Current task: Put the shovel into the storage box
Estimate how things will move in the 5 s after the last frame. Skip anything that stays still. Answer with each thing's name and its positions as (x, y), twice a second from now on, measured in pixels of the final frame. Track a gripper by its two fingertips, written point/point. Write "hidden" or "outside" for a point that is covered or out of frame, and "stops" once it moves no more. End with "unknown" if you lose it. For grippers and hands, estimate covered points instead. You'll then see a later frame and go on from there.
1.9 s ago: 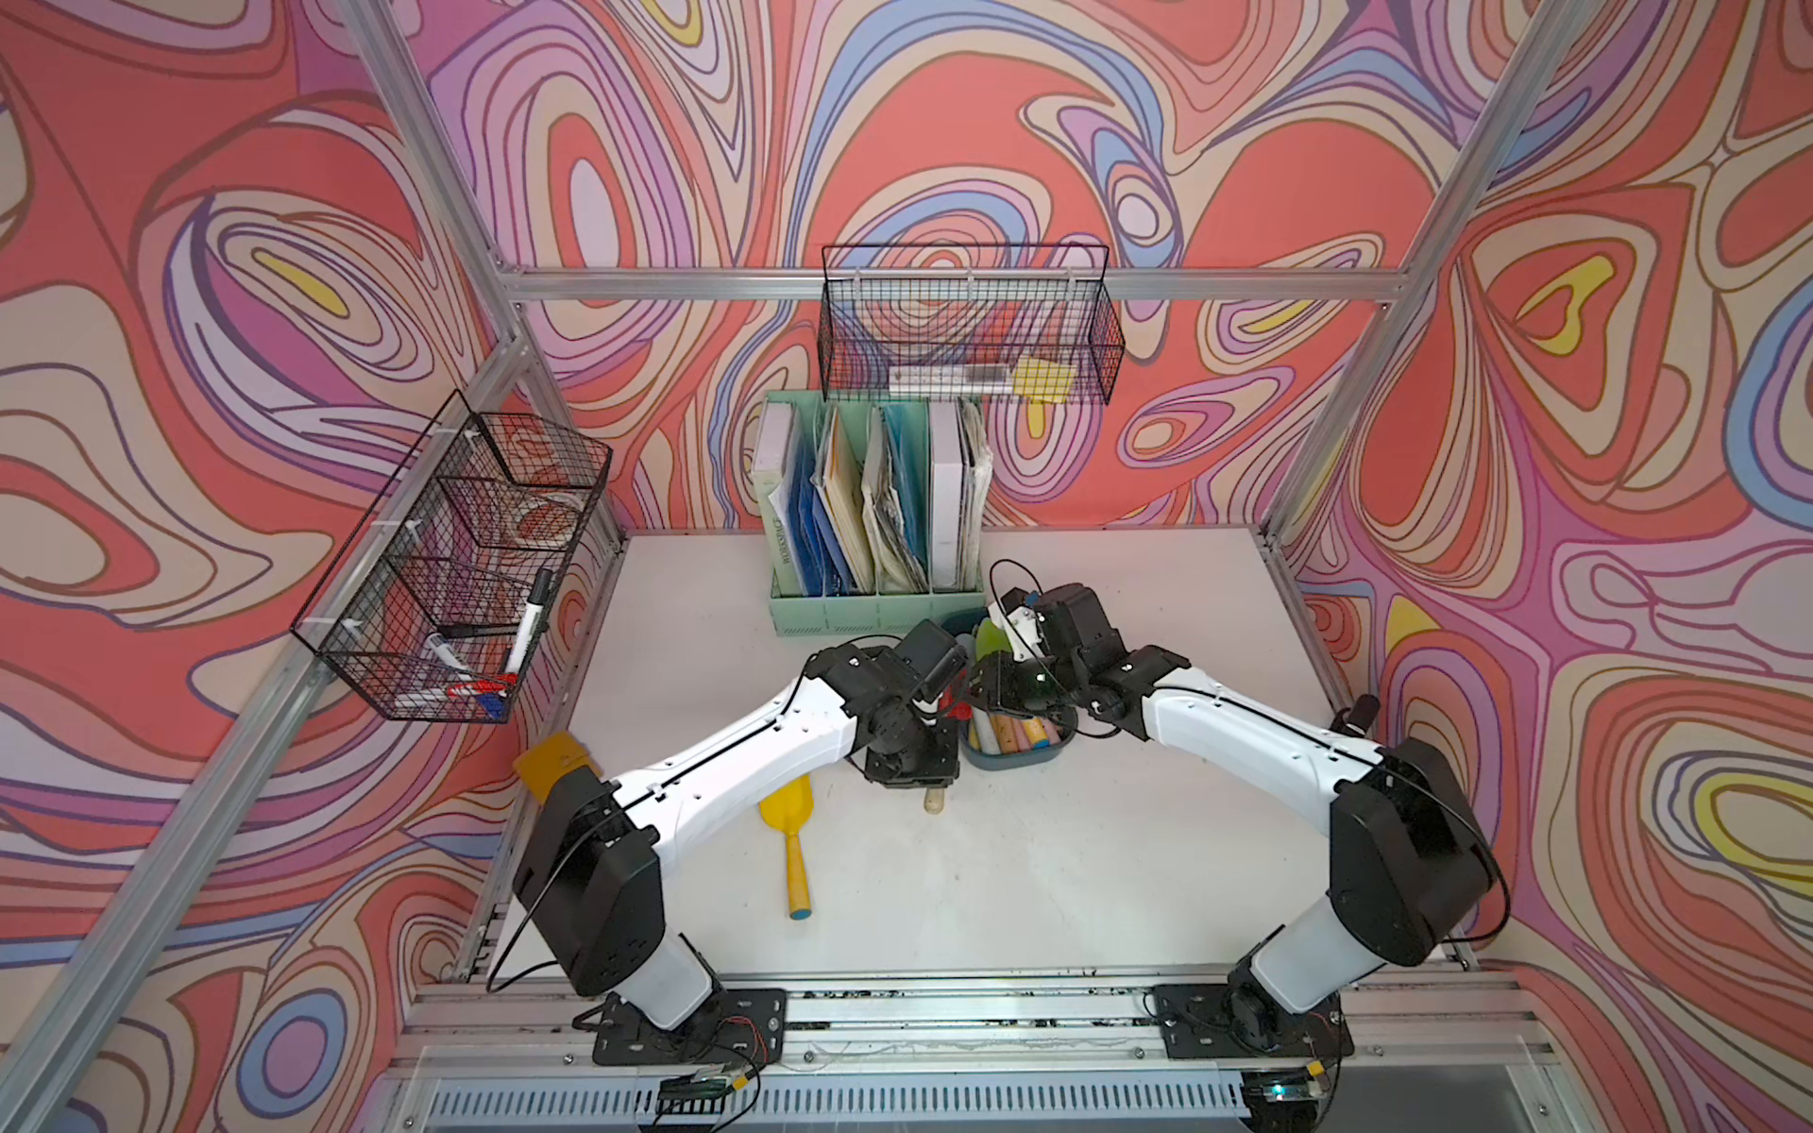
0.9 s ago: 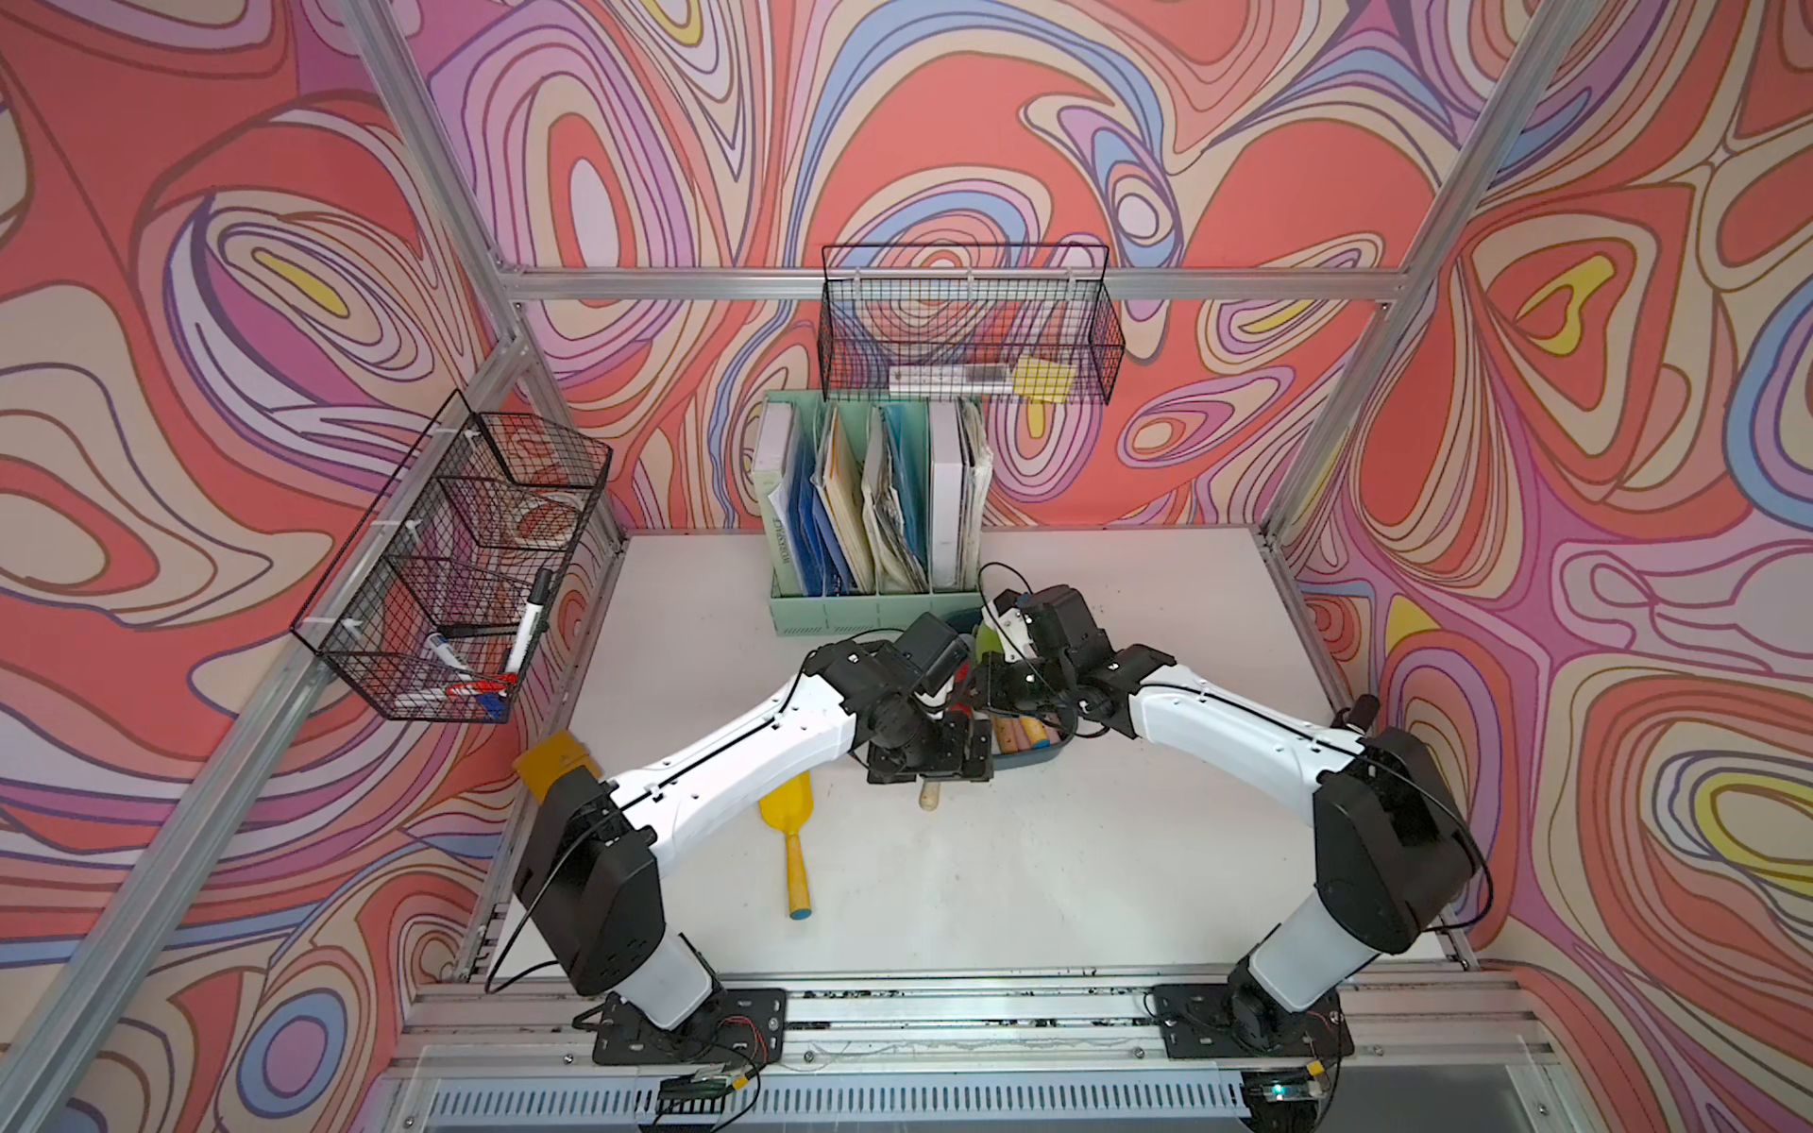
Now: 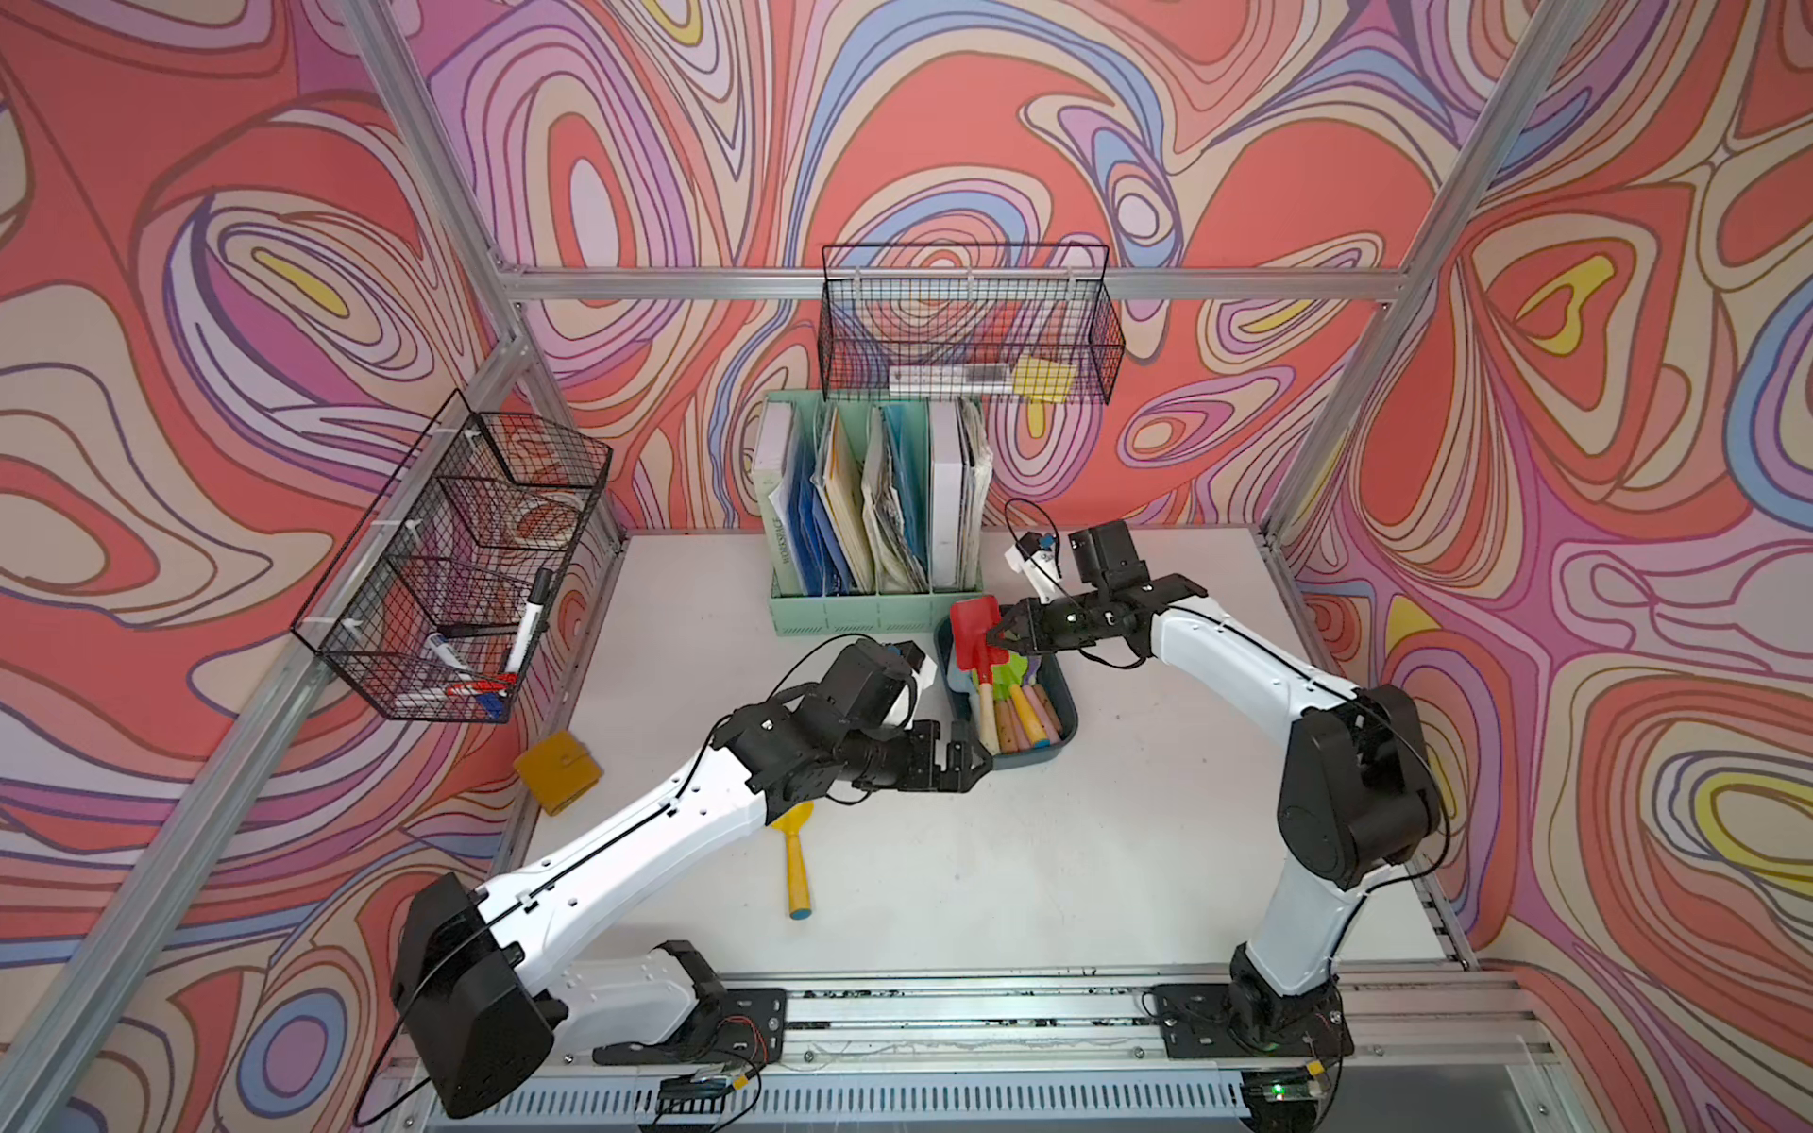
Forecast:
robot's left gripper: (923, 766)/(990, 764) (903, 759)/(970, 748) (897, 766)/(964, 752) (899, 769)/(965, 755) (899, 770)/(965, 756) (897, 772)/(964, 758) (878, 789)/(948, 775) (837, 809)/(913, 793) (774, 883)/(854, 860) (767, 910)/(835, 881) (783, 901)/(827, 882)
robot's right gripper: (987, 639)/(990, 639) (983, 653)/(985, 652) (982, 647)/(984, 646) (982, 650)/(984, 650) (983, 656)/(985, 656) (983, 661)/(994, 660) (990, 661)/(1005, 659) (1006, 635)/(1022, 632) (1027, 627)/(1045, 624) (1014, 659)/(1032, 657) (1015, 657)/(1032, 655)

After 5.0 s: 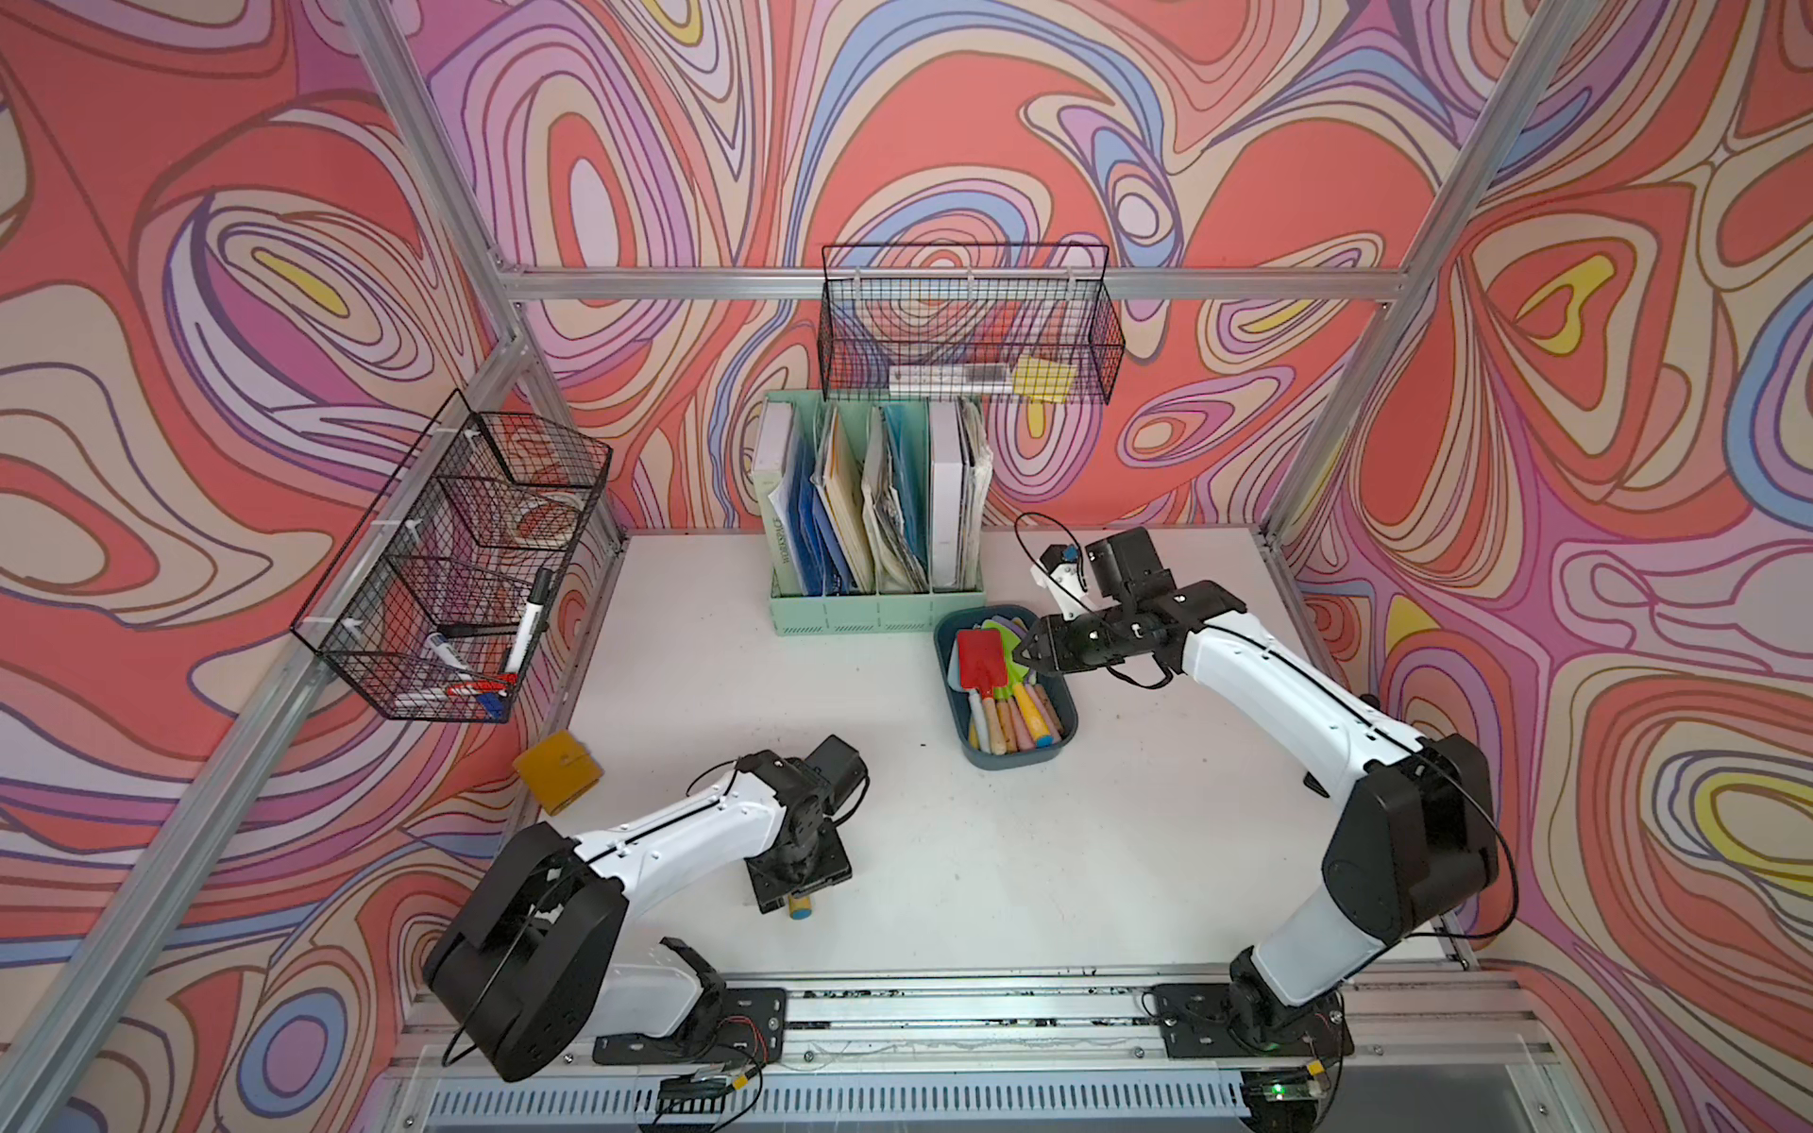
yellow shovel: (790, 836) (809, 806) (827, 776) (909, 717) (932, 700) (937, 695) (938, 696) (940, 695) (965, 674) (992, 654) (997, 664)
robot's left gripper: (781, 901)/(829, 881) (797, 895)/(815, 887) (832, 840)/(852, 834) (901, 782)/(921, 780) (924, 763)/(944, 761) (928, 757)/(948, 756) (926, 761)/(946, 760) (909, 762)/(981, 757) (919, 747)/(989, 746) stops
robot's right gripper: (1015, 657)/(1032, 655) (1015, 659)/(1032, 657) (1011, 659)/(1028, 658) (985, 663)/(1002, 662) (952, 659)/(970, 659) (948, 661)/(966, 662) (950, 666)/(954, 666) (952, 668)/(956, 668) (973, 639)/(976, 639) (1005, 631)/(1008, 631) (1006, 640)/(1008, 640)

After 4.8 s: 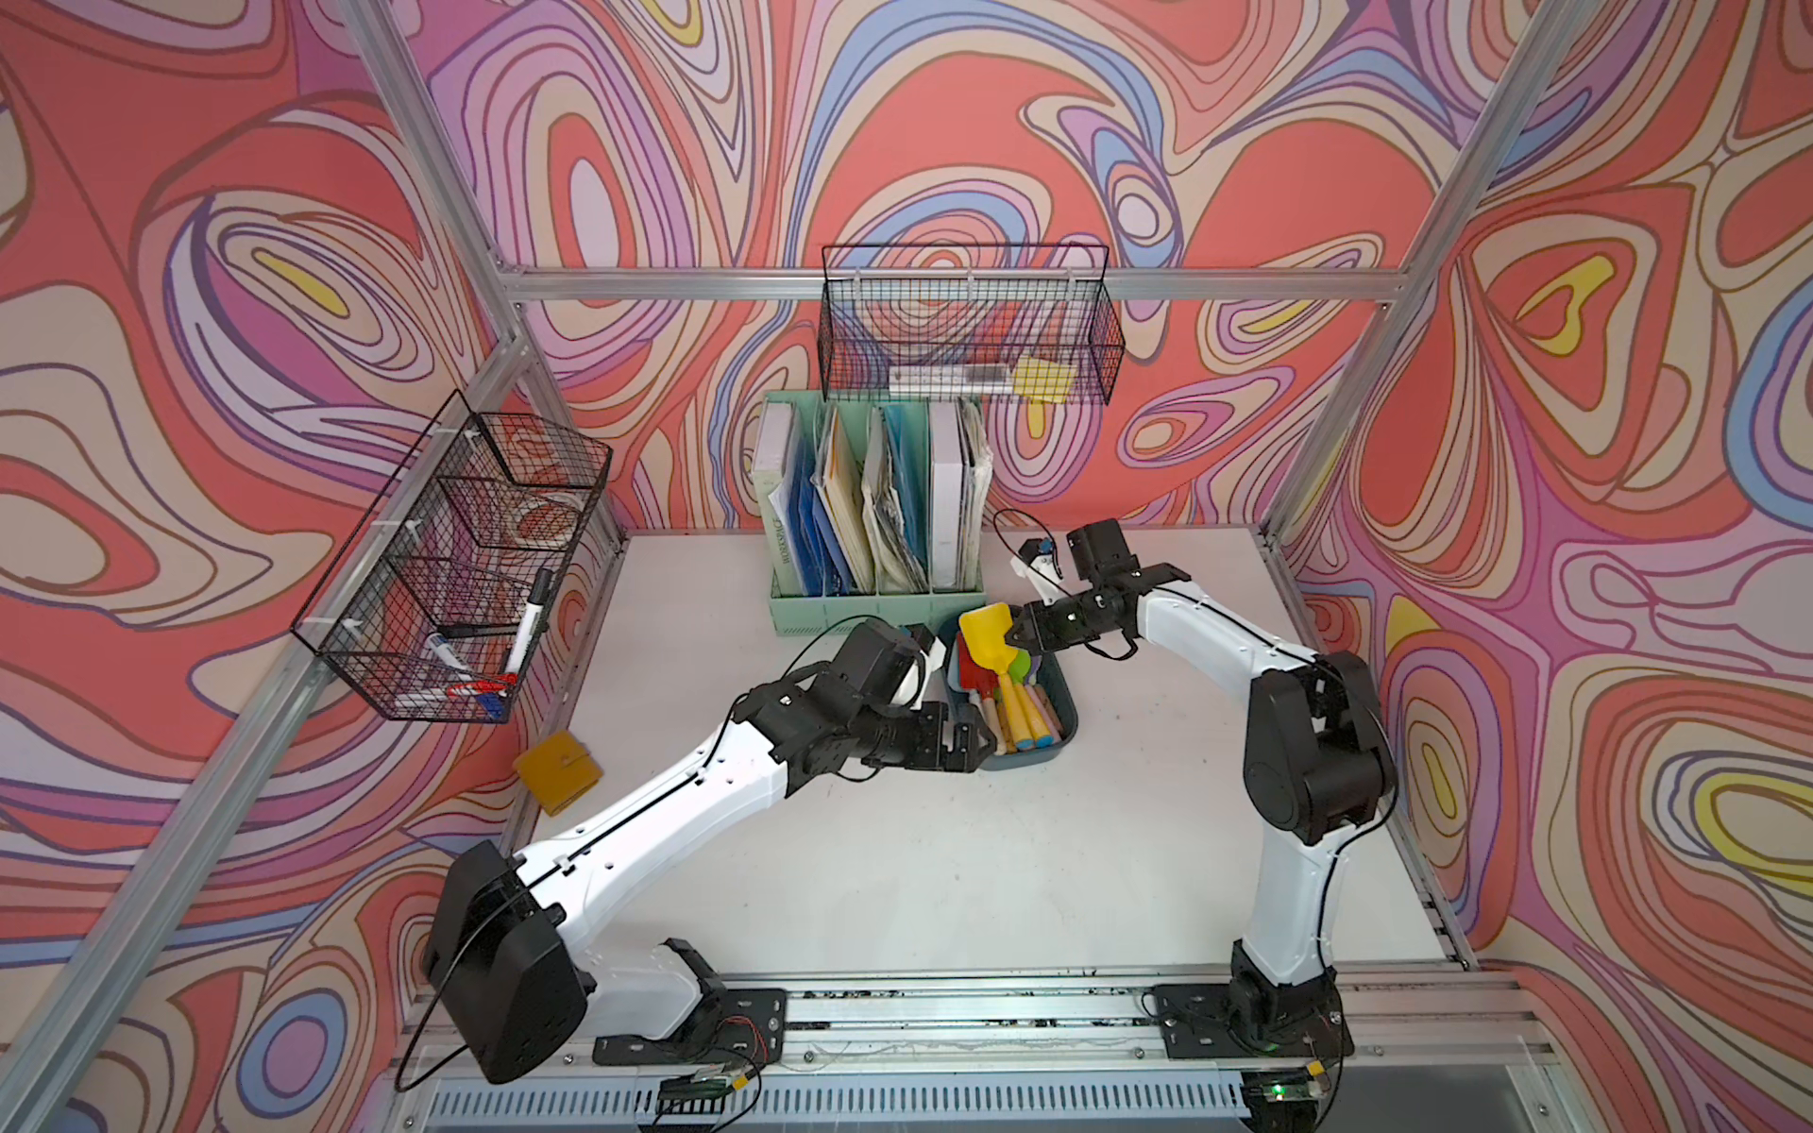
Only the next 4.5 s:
robot's left gripper: (929, 745)/(995, 746) (929, 744)/(995, 745) (929, 746)/(995, 747) (927, 745)/(994, 746) (839, 694)/(904, 678) (683, 632)/(755, 602) (680, 720)/(753, 712) (688, 678)/(758, 674) stops
robot's right gripper: (1008, 640)/(1010, 639) (1005, 648)/(1008, 647) (1006, 647)/(1013, 646) (1007, 650)/(1019, 648) (1044, 627)/(1062, 623) (1179, 667)/(1202, 669) (1190, 694)/(1212, 696) (1159, 670)/(1189, 671) (1140, 648)/(1207, 651) (1140, 649)/(1207, 651)

